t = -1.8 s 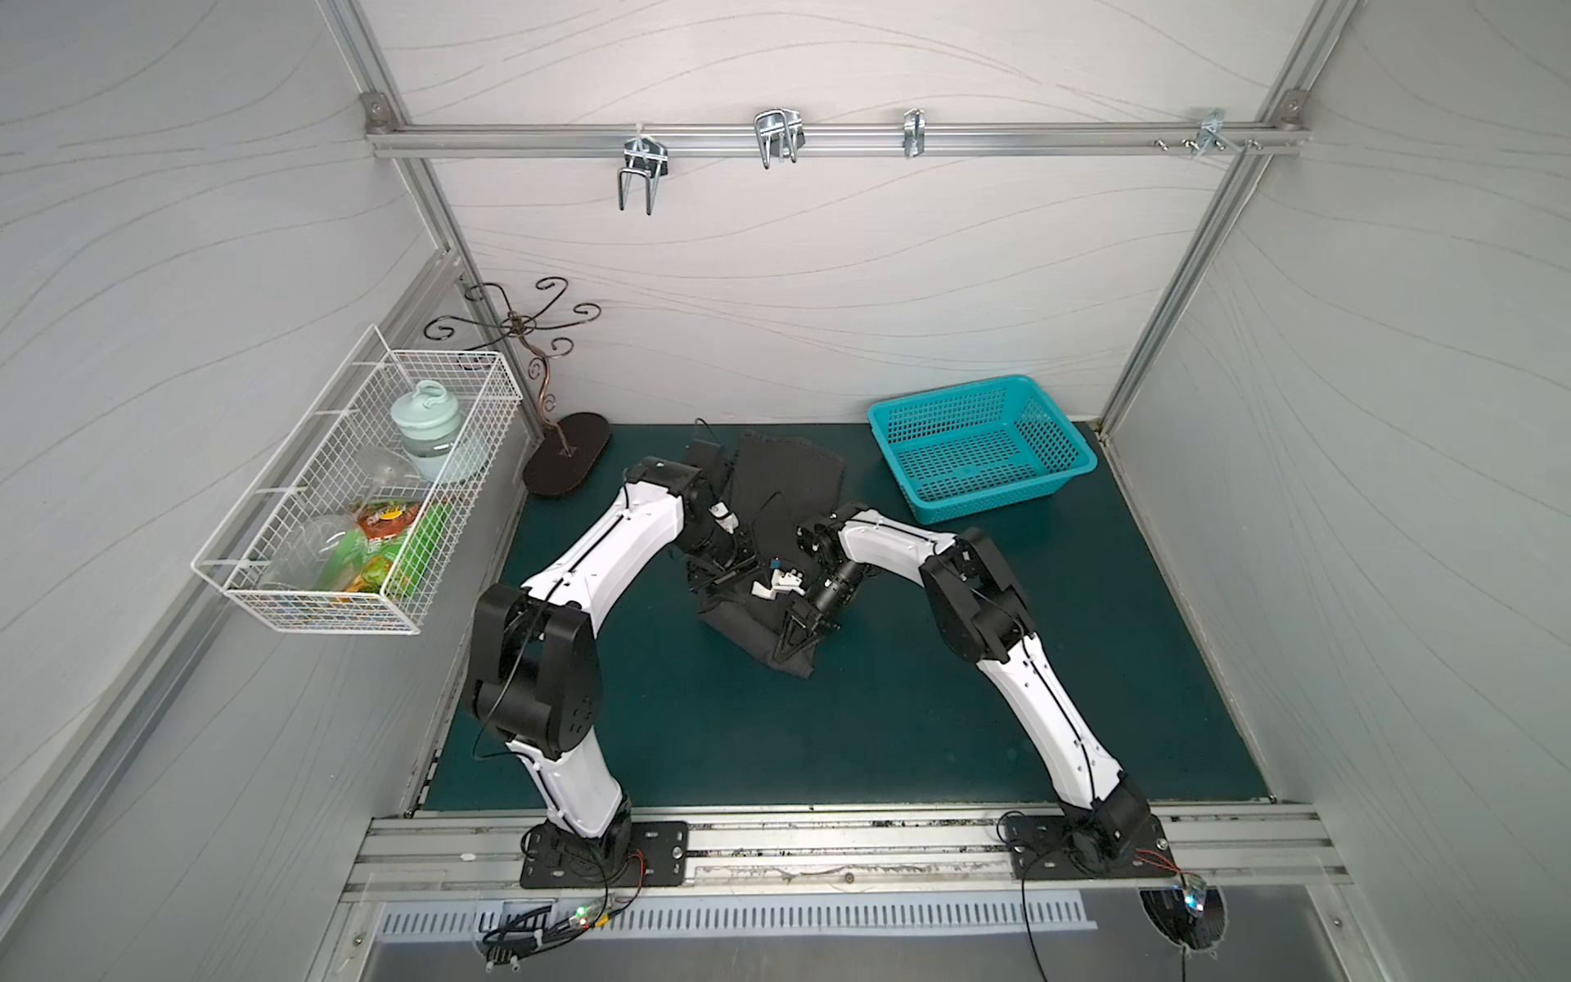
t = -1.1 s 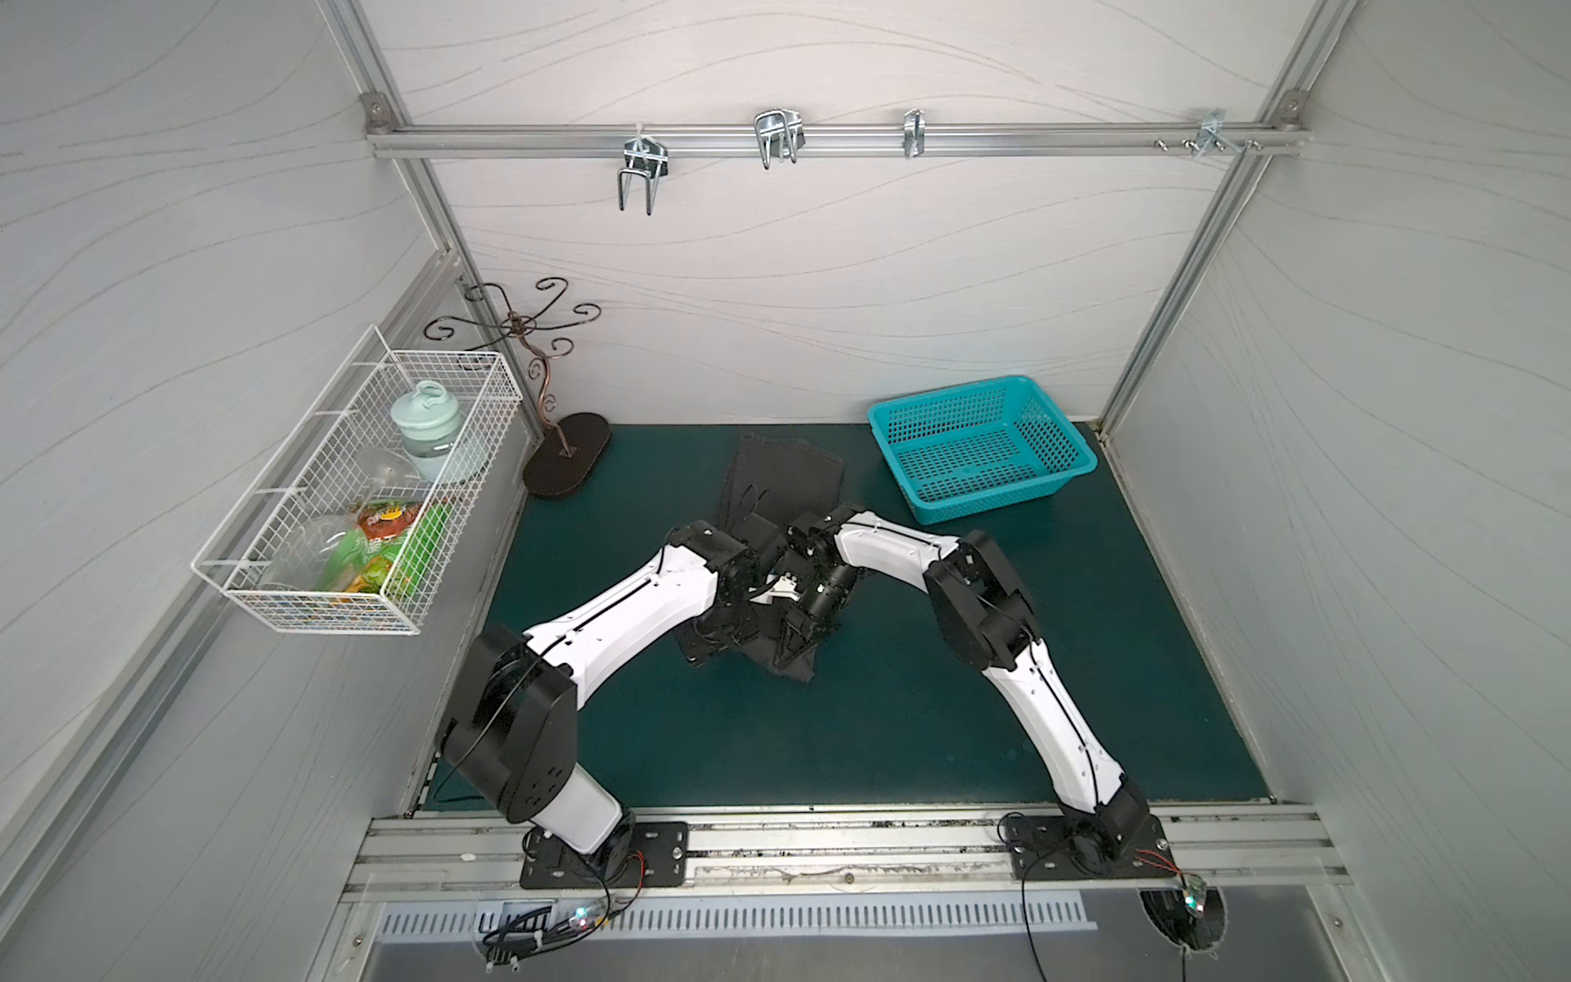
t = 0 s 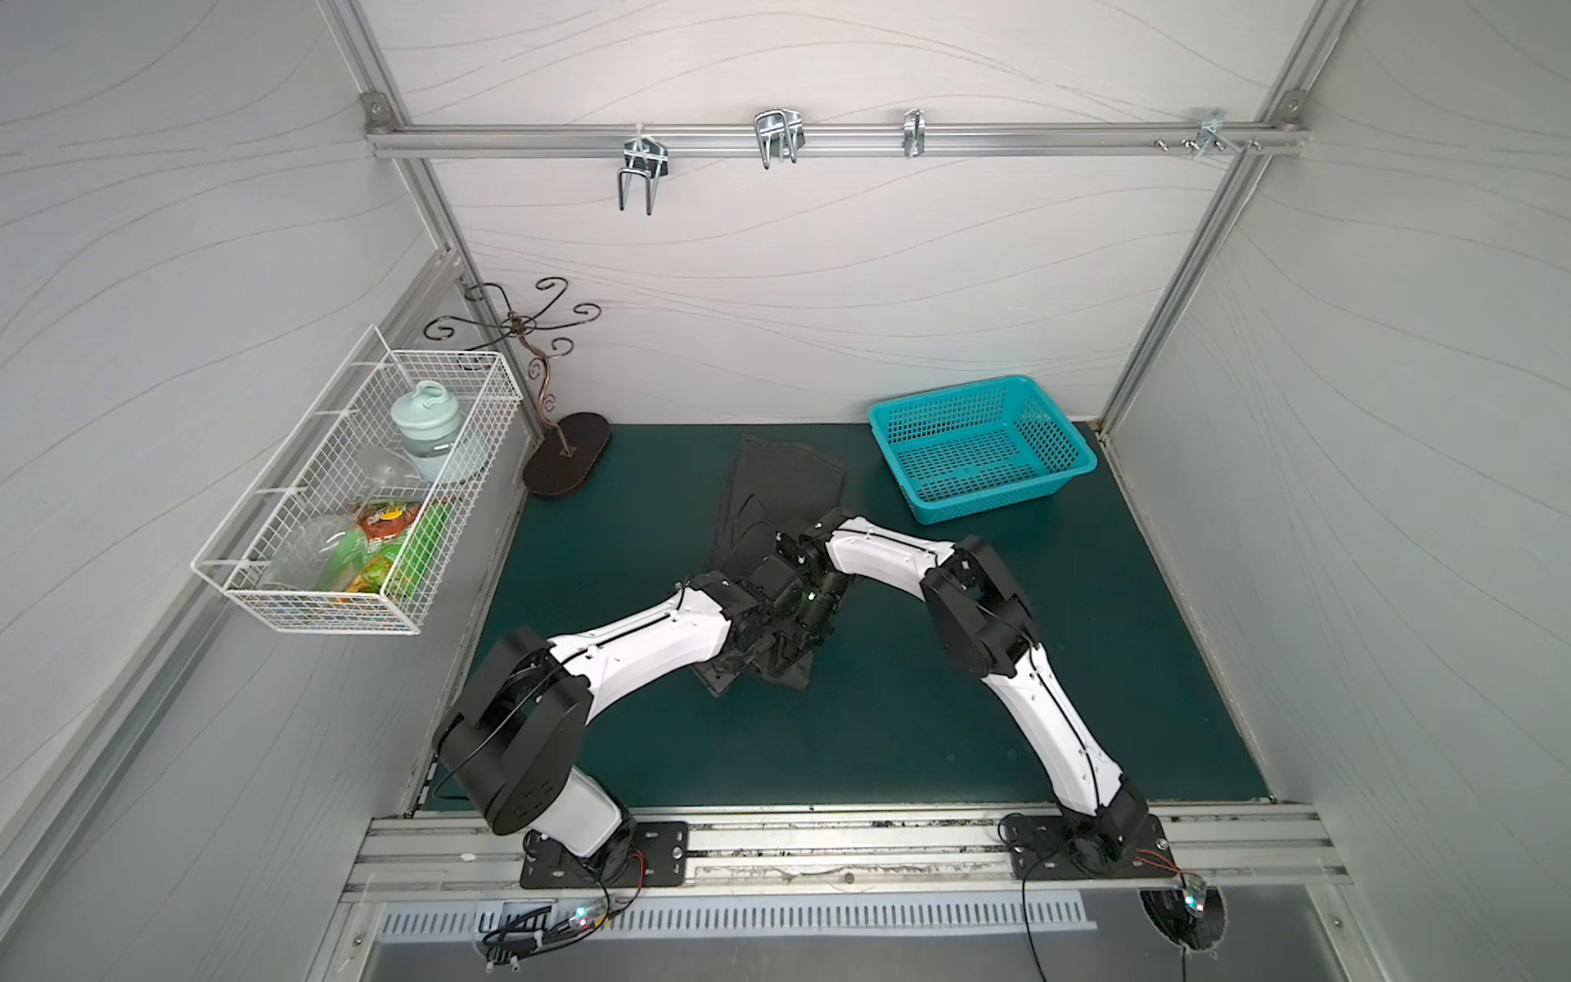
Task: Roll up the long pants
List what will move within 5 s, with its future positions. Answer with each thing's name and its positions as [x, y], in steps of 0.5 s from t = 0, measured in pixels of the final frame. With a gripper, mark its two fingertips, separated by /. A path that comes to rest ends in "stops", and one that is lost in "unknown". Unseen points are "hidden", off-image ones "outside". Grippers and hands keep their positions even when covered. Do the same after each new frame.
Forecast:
dark grey long pants: [766, 567] [766, 567] [766, 567] [766, 567] [774, 559] [782, 540] [790, 514] [793, 501] stops
robot's left gripper: [714, 673]/[746, 646] [707, 661]/[737, 632] [715, 647]/[718, 644] [712, 650]/[715, 646] [710, 639]/[713, 636] [705, 621]/[708, 618] [738, 588]/[741, 585] stops
robot's right gripper: [776, 679]/[777, 678] [776, 679]/[777, 678] [776, 679]/[777, 679] [776, 679]/[778, 678] [790, 686]/[801, 673] [812, 690]/[827, 670] [787, 677]/[801, 646] [805, 608]/[820, 580] [795, 619]/[807, 588] [792, 617]/[804, 588] [796, 603]/[798, 600]

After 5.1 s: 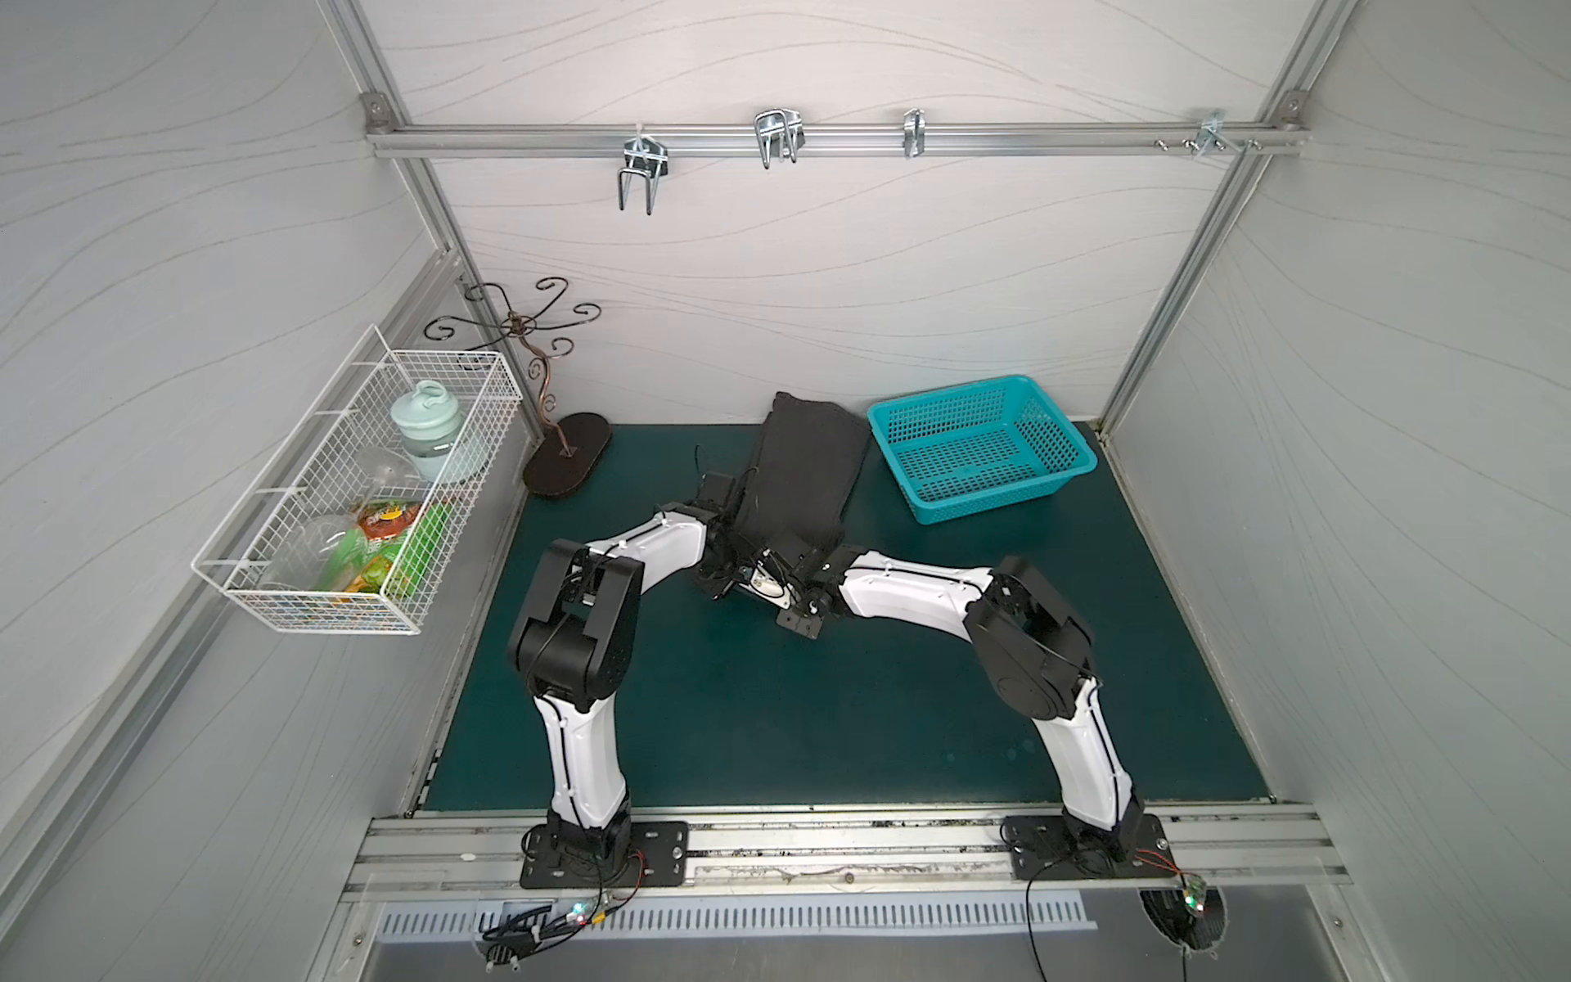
dark grey long pants: [793, 501] [796, 525] [800, 550] stops
robot's left gripper: [739, 589]/[742, 586] [744, 595]/[747, 592] [689, 640]/[715, 624] [628, 629]/[663, 606] [661, 654]/[688, 621] [732, 656]/[756, 625] [733, 658]/[756, 627] [743, 644]/[764, 614] [755, 617]/[775, 589] [763, 604]/[769, 596] [754, 612]/[759, 606]
robot's right gripper: [794, 606]/[796, 602] [790, 633]/[791, 630] [786, 669]/[788, 666] [786, 668]/[788, 667] [792, 670]/[794, 671] [792, 670]/[795, 671] [793, 666]/[796, 667] [796, 659]/[798, 661] [796, 655]/[798, 657] [797, 654]/[798, 656] [801, 657]/[813, 666]

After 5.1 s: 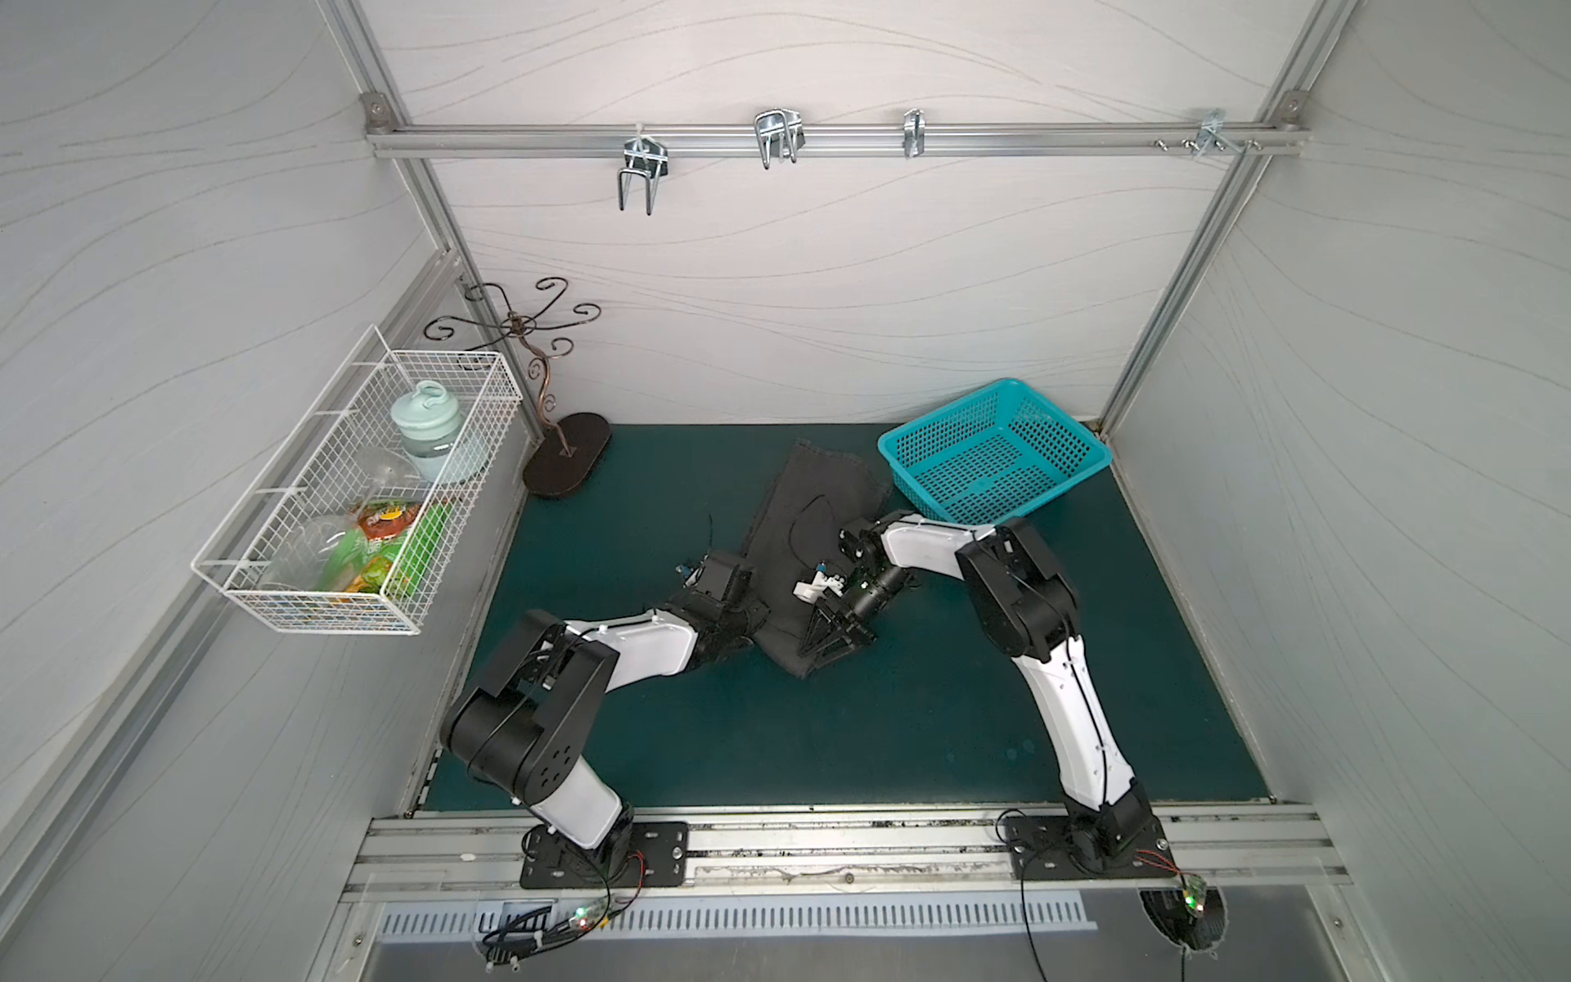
robot's left gripper: [750, 614]/[756, 608] [737, 625]/[743, 619] [741, 625]/[747, 620] [746, 623]/[752, 618] [748, 623]/[755, 617] [749, 622]/[755, 617] [751, 629]/[765, 618] [705, 646]/[741, 622] [670, 648]/[709, 623] [639, 644]/[678, 616] [633, 641]/[671, 611]
robot's right gripper: [805, 657]/[818, 666] [830, 686]/[848, 663] [782, 690]/[806, 651] [774, 706]/[803, 660] [775, 685]/[793, 653] [785, 665]/[789, 657] [783, 679]/[786, 671] [773, 698]/[776, 690] [783, 692]/[787, 686] [789, 688]/[794, 684] [801, 683]/[805, 685]

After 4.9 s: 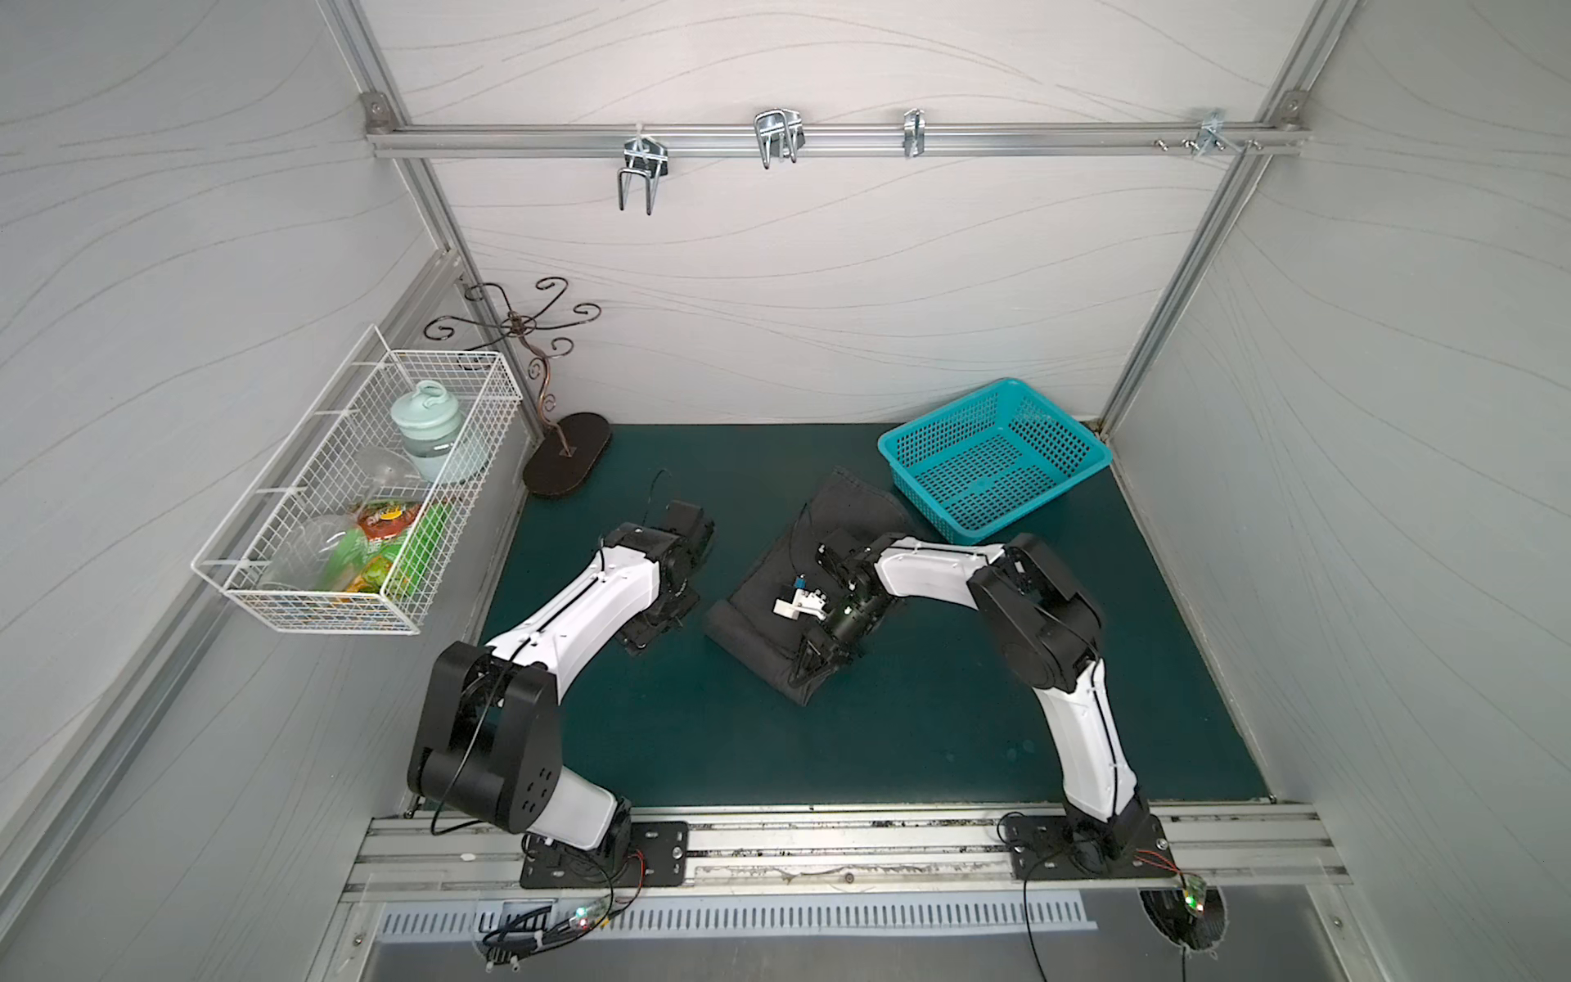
dark grey long pants: [817, 584] [825, 579] [830, 576] [835, 573] [834, 572] [836, 570] [843, 566] [850, 561] [850, 560] [822, 565] [806, 564]
robot's left gripper: [629, 640]/[668, 610] [668, 666]/[698, 633] [730, 637]/[748, 615] [751, 635]/[772, 605] [749, 649]/[769, 616] [751, 650]/[771, 617] [764, 625]/[779, 595] [772, 598]/[786, 574] [775, 594]/[786, 579] [752, 606]/[760, 600] [722, 615]/[731, 609]
robot's right gripper: [796, 686]/[801, 686] [804, 677]/[808, 681] [804, 674]/[807, 678] [805, 669]/[808, 674] [808, 664]/[811, 669] [808, 664]/[811, 669] [810, 662]/[813, 667] [817, 654]/[819, 659] [819, 650]/[822, 655] [812, 655]/[826, 666] [843, 706]/[867, 678]

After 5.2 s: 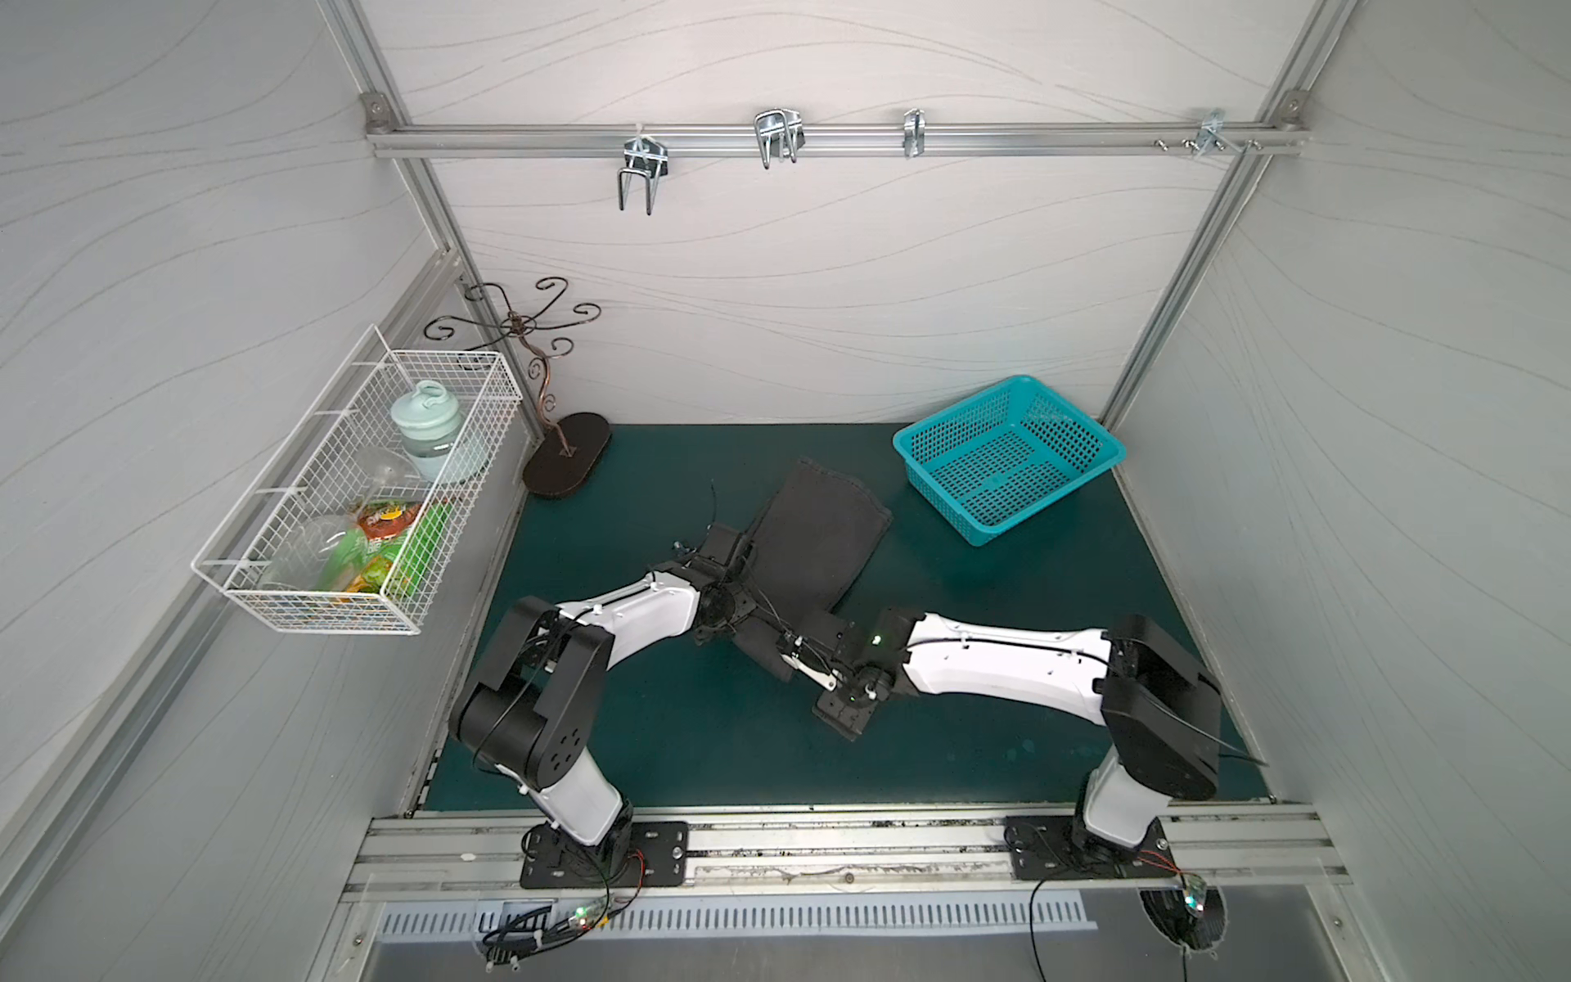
robot's left gripper: [725, 616]/[734, 610] [727, 622]/[736, 616] [730, 623]/[739, 618] [730, 624]/[739, 618] [733, 620]/[742, 614] [726, 617]/[741, 608] [681, 580]/[722, 557] [629, 568]/[671, 538] [628, 584]/[669, 552] [657, 611]/[693, 578] [709, 616]/[733, 581]
robot's right gripper: [832, 713]/[855, 675] [787, 698]/[819, 640] [760, 698]/[786, 640] [767, 678]/[784, 630] [771, 647]/[775, 637] [766, 656]/[770, 645] [767, 658]/[772, 649] [769, 655]/[775, 647] [772, 651]/[776, 648] [793, 639]/[795, 643] [799, 639]/[802, 645]

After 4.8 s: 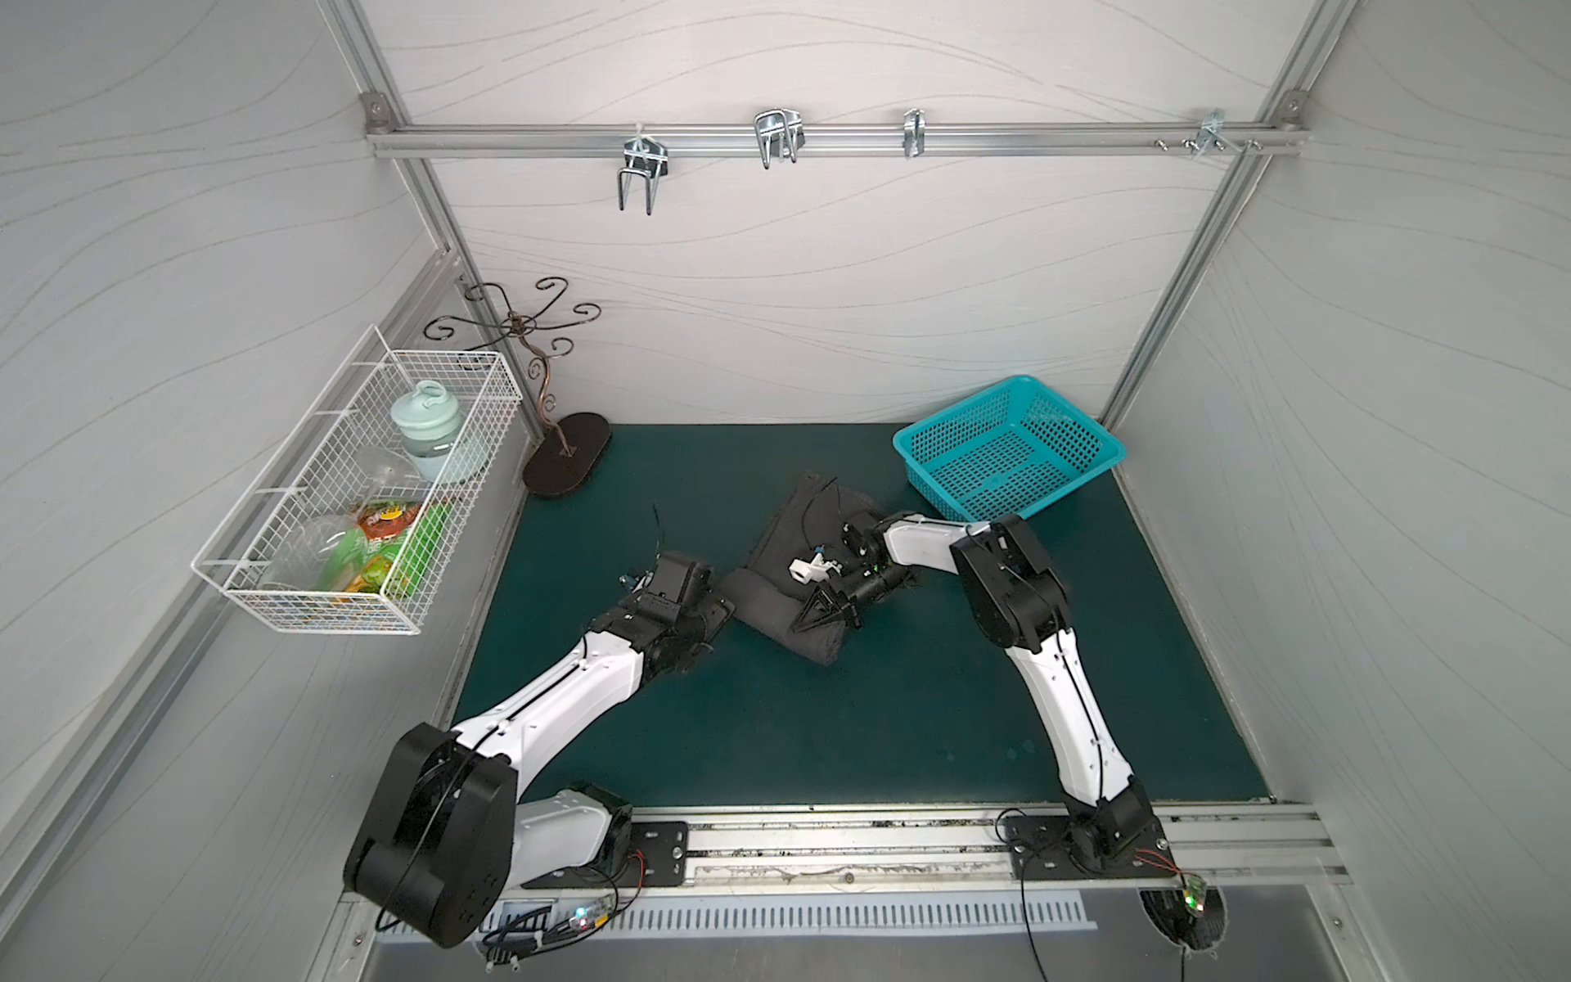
robot's left gripper: [695, 639]/[724, 604] [731, 628]/[753, 591] [751, 607]/[769, 570] [759, 589]/[777, 557] [769, 582]/[778, 570] [767, 582]/[776, 572] [754, 592]/[764, 582] stops
robot's right gripper: [799, 639]/[802, 644] [800, 640]/[803, 645] [806, 637]/[809, 642] [813, 632]/[817, 637] [817, 628]/[820, 634] [813, 632]/[823, 643] [829, 668]/[855, 657] [834, 683]/[856, 644] [811, 669]/[826, 620] [805, 643]/[820, 599] [808, 623]/[822, 579]

